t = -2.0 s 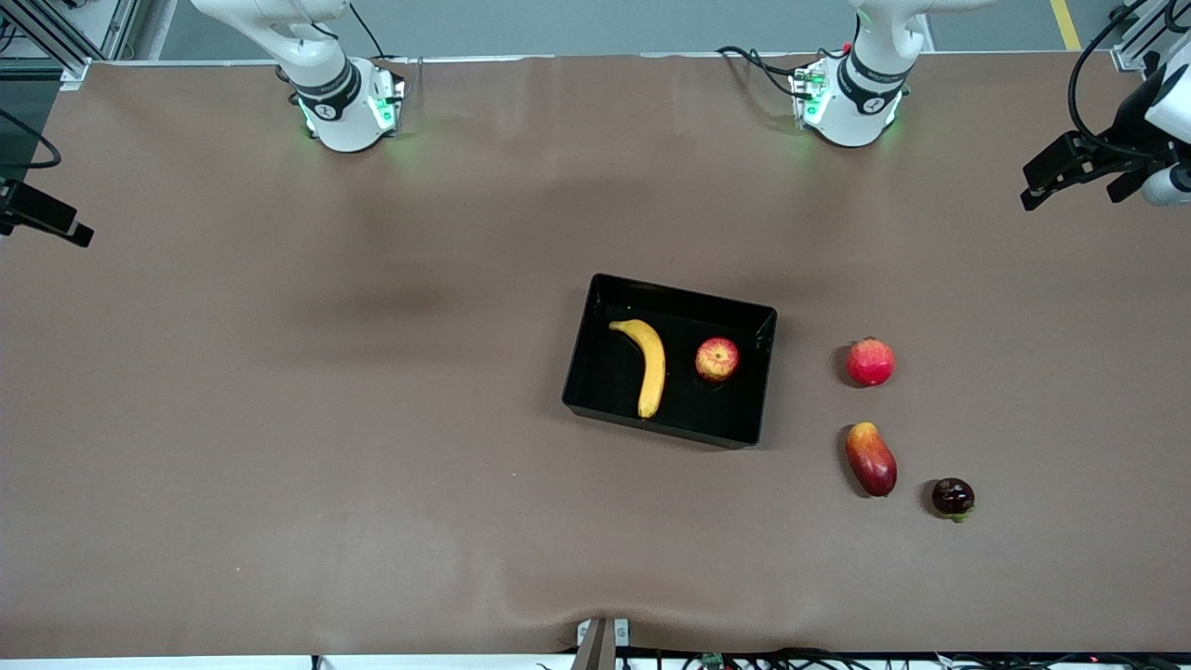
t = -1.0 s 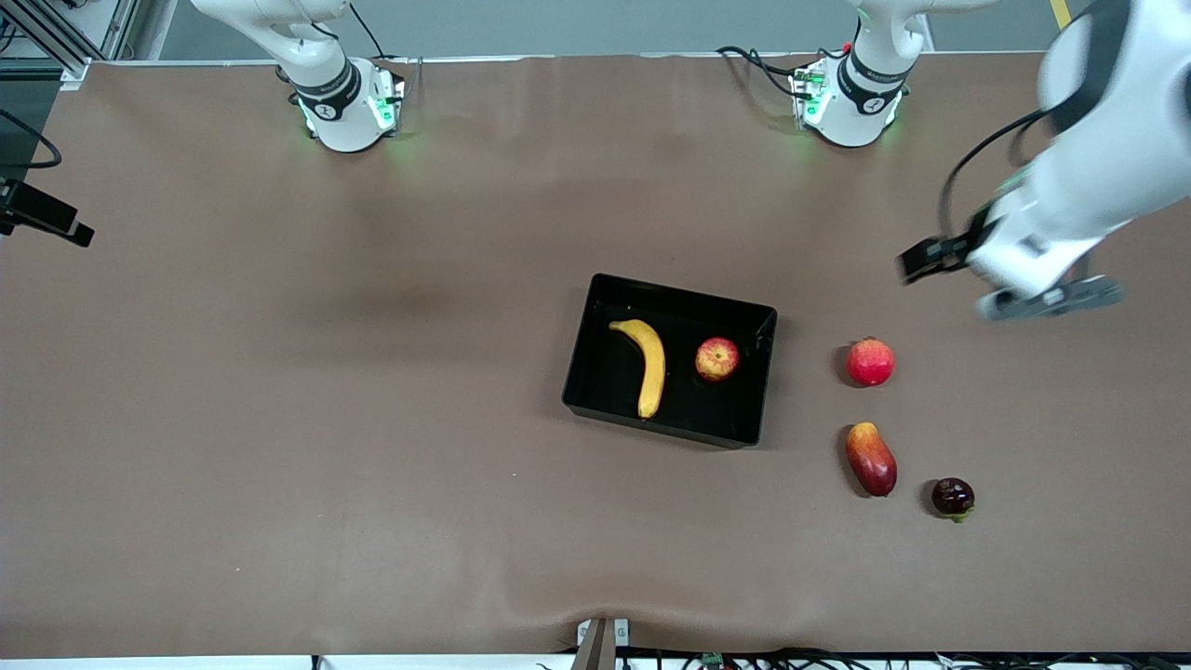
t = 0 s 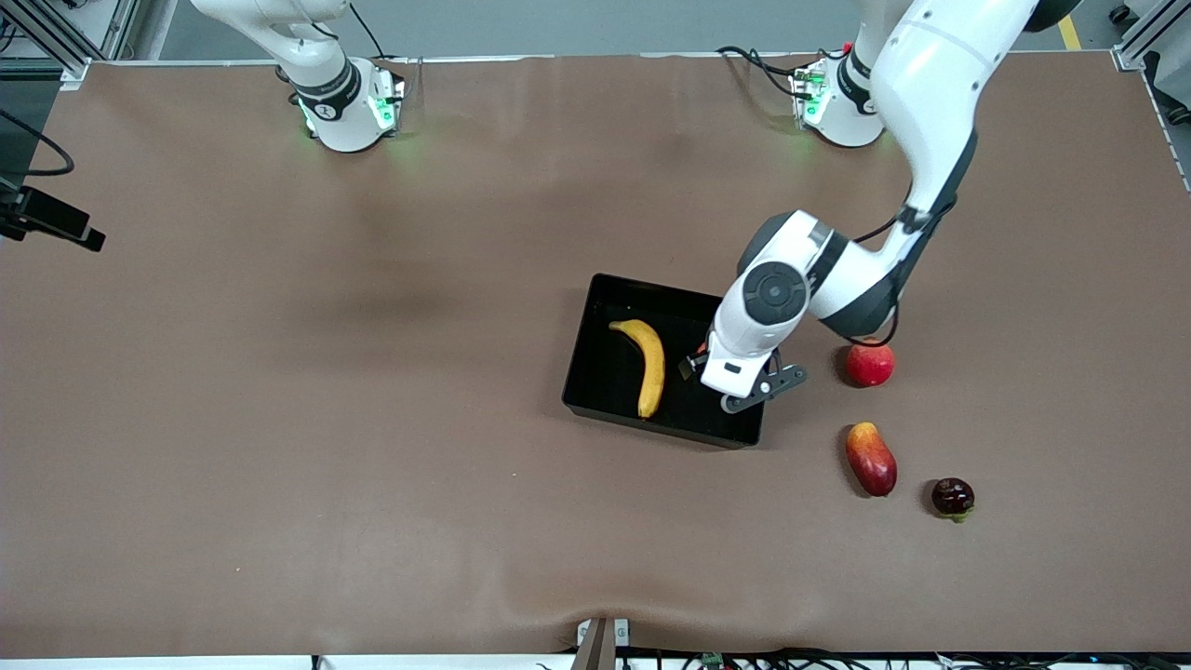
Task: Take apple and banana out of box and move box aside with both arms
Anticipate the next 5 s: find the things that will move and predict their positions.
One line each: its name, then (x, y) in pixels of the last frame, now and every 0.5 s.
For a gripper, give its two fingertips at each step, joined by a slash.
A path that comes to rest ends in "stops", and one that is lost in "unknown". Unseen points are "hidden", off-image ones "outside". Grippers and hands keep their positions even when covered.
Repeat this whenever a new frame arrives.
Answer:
red-yellow apple: (717, 359) hidden (770, 370) (861, 377) (953, 396) (987, 420) (1001, 430) stops
robot's left gripper: (696, 372)/(742, 351) (692, 367)/(731, 350) (710, 373)/(748, 355) (854, 383)/(901, 367) (954, 405)/(997, 393) (981, 432)/(1021, 426) (982, 430)/(1038, 424) (845, 380)/(907, 381) (691, 348)/(746, 352) (630, 354)/(679, 359) (627, 358)/(665, 360)
robot's right gripper: (29, 234)/(101, 244) (46, 279)/(115, 289) (144, 326)/(212, 328) (229, 350)/(294, 345) (288, 444)/(348, 446) (296, 530)/(353, 532) (301, 551)/(357, 554) (316, 541)/(371, 544) (366, 476)/(415, 480) (376, 418)/(425, 420) (376, 367)/(427, 362)

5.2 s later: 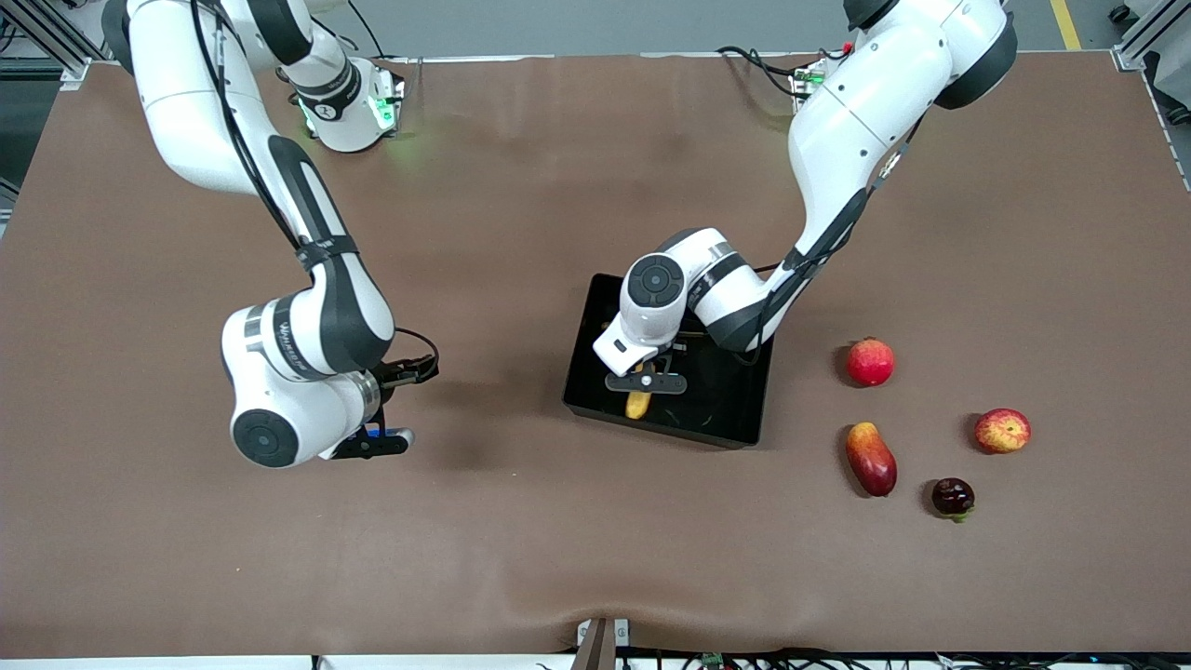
yellow banana: (640, 365) (661, 374) (783, 374) (914, 383) (949, 387) (926, 389) stops
black rectangular box: (670, 361) (670, 370) (670, 370) (670, 370) (670, 370) (666, 374) (642, 397) (479, 426) (326, 431) (224, 421) (237, 423)
robot's left gripper: (630, 362)/(654, 363) (657, 366)/(679, 366) (776, 372)/(802, 370) (909, 383)/(934, 384) (944, 387)/(966, 390) (919, 390)/(941, 394) (946, 395)/(1004, 403) (1036, 373)/(1113, 376) (1065, 325)/(1155, 328) (1054, 268)/(1144, 270) (1020, 242)/(1103, 239)
robot's right gripper: (378, 364)/(429, 358) (387, 413)/(437, 411) (449, 416)/(500, 415) (546, 369)/(597, 369) (564, 362)/(600, 364) (580, 371)/(582, 371) (542, 392)/(543, 392) (386, 424)/(388, 425) (203, 424)/(205, 424) (137, 429)/(139, 429) (155, 427)/(161, 427)

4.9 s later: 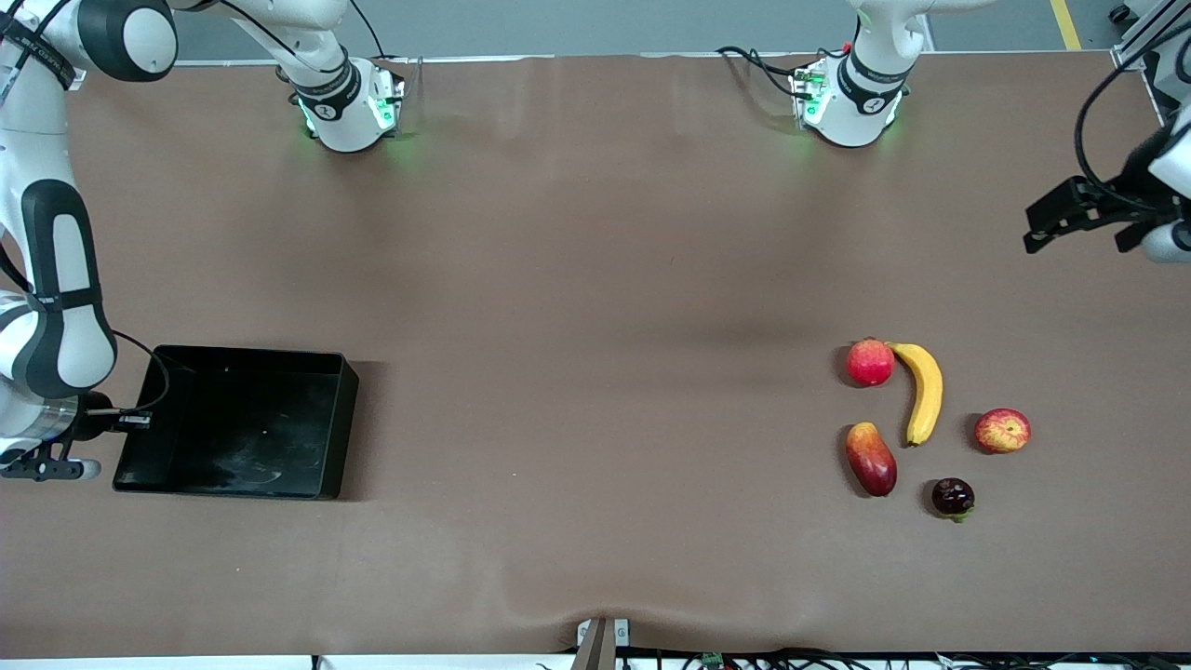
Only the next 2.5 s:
robot's left gripper: (1029, 247)/(1113, 245) (1018, 231)/(1101, 228) stops
robot's right gripper: (156, 427)/(159, 427) (118, 448)/(154, 450) (138, 409)/(195, 412) (148, 327)/(208, 326) (101, 253)/(171, 250) (72, 209)/(147, 205)

